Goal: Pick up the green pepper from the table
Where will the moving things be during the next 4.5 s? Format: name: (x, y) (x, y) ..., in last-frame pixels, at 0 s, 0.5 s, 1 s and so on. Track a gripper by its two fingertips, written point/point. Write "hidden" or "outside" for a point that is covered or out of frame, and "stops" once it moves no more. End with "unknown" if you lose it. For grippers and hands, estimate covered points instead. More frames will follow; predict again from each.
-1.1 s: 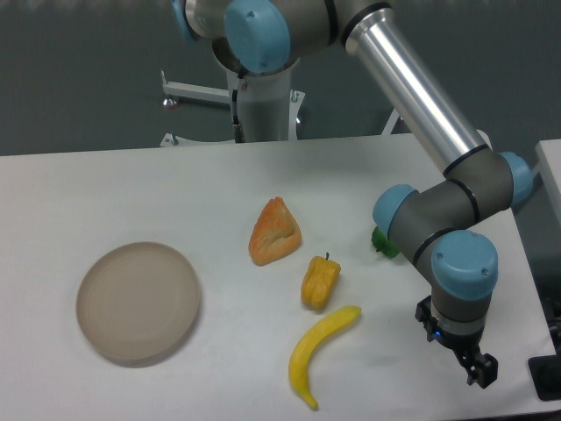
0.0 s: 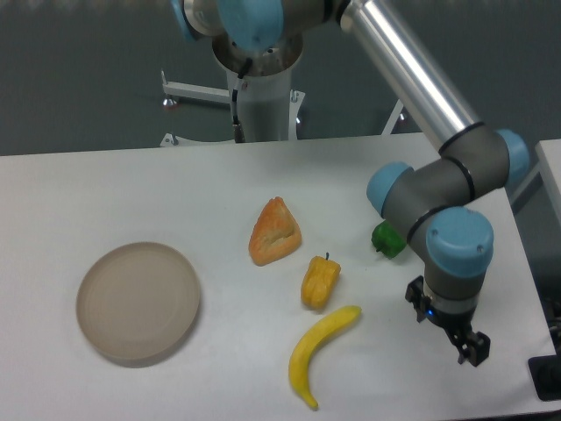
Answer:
green pepper: (394, 234) (394, 234) (394, 234) (394, 234) (394, 234) (394, 234) (394, 234) (394, 234) (413, 235) (442, 240)
gripper: (464, 362)/(425, 323) (451, 294)/(413, 258) (449, 233)/(410, 204) (449, 236)/(408, 214) (438, 235)/(398, 213) (425, 233)/(387, 208) (416, 240)/(380, 214) (408, 239)/(382, 221) (421, 234)/(407, 225) (459, 243)/(443, 233)

